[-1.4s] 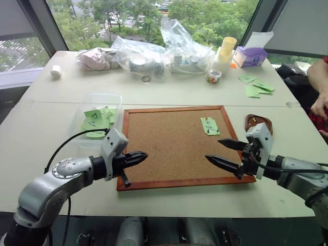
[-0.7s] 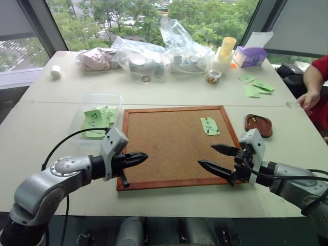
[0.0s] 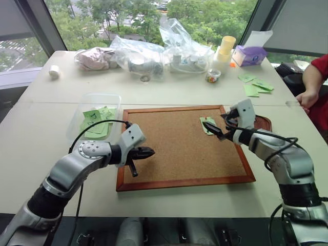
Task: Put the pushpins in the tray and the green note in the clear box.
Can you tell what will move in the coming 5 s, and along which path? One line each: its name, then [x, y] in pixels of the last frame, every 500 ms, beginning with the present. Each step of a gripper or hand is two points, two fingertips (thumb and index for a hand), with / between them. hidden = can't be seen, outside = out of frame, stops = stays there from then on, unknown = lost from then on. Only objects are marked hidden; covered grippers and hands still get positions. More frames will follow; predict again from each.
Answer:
red pushpin: [207, 118] [207, 118] [207, 118] [210, 116] [219, 110] [229, 104] [245, 111] [249, 122] [249, 125] hidden hidden
right gripper: [202, 122]/[220, 115] [203, 120]/[215, 115] [204, 118]/[209, 116] [208, 115]/[210, 113] [217, 109]/[220, 107] [227, 103]/[229, 101] [244, 109]/[247, 107] [248, 119]/[253, 116] [249, 117]/[268, 118] [222, 126]/[240, 122] [208, 127]/[223, 121]
human hand: [297, 98]/[301, 106] [296, 96]/[300, 104] [295, 94]/[299, 102] [294, 93]/[298, 101] [294, 94]/[299, 102] [294, 94]/[299, 103] [291, 93]/[296, 101] stops

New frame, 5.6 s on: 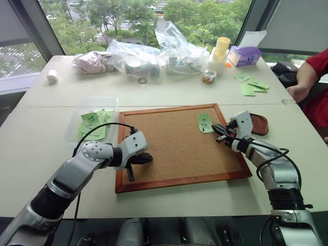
green pushpin: [213, 127] [227, 120] [249, 119] hidden hidden [268, 125] [268, 125] [268, 125] [268, 125] [275, 127] hidden
dark blue pushpin: [203, 129] [203, 129] [203, 129] [203, 129] [203, 129] [203, 129] [203, 129] [202, 129] [207, 113] [207, 113] [198, 114]
green paper note: [206, 123] [206, 123] [206, 123] [206, 123] [206, 123] [206, 123] [204, 124] [205, 124] [210, 108] [211, 108] [201, 107]
left gripper: [153, 159]/[152, 157] [153, 159]/[152, 157] [153, 159]/[152, 158] [153, 159]/[152, 158] [153, 159]/[152, 158] [153, 159]/[152, 158] [153, 159]/[152, 158] [153, 160]/[152, 158] [153, 160]/[152, 158] [172, 131]/[160, 119] [195, 102]/[188, 100]
right gripper: [212, 127]/[214, 125] [225, 120]/[228, 119] [247, 119]/[250, 117] [252, 115]/[266, 116] [249, 114]/[270, 116] [195, 132]/[211, 124] [190, 133]/[203, 126] [200, 129]/[202, 127] [204, 113]/[206, 111] [204, 113]/[206, 111] [195, 114]/[197, 112]
human hand: [287, 89]/[294, 99] [287, 89]/[293, 99] [286, 88]/[293, 98] [285, 88]/[293, 98] [285, 88]/[293, 98] [285, 88]/[292, 98] [284, 88]/[292, 98] [285, 90]/[292, 99] [285, 90]/[292, 99] [295, 93]/[300, 101] [293, 91]/[298, 99]

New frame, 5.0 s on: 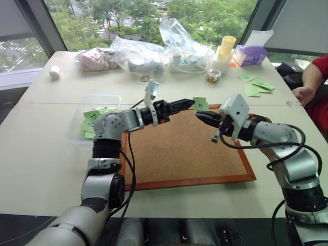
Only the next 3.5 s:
dark blue pushpin: [198, 114] [191, 117] [199, 101] [258, 113] [257, 120] hidden hidden hidden
green paper note: [201, 107] [193, 109] [188, 117] [183, 127] [185, 133] [165, 116] [140, 96] [109, 82]
left gripper: [195, 102]/[188, 100] [207, 107]/[204, 106] [198, 113]/[197, 111] [198, 127]/[197, 125] [200, 132]/[199, 130] [177, 115]/[176, 113] [148, 92]/[146, 91] [113, 84]/[111, 82]
right gripper: [195, 114]/[197, 112] [189, 117]/[191, 114] [196, 100]/[198, 98] [256, 113]/[258, 111] [255, 119]/[257, 117] [237, 117]/[247, 110] [213, 112]/[228, 100] [192, 124]/[205, 106]
human hand: [293, 91]/[298, 99] [294, 91]/[299, 99] [296, 92]/[301, 99] [299, 88]/[303, 100] [296, 91]/[302, 100] stops

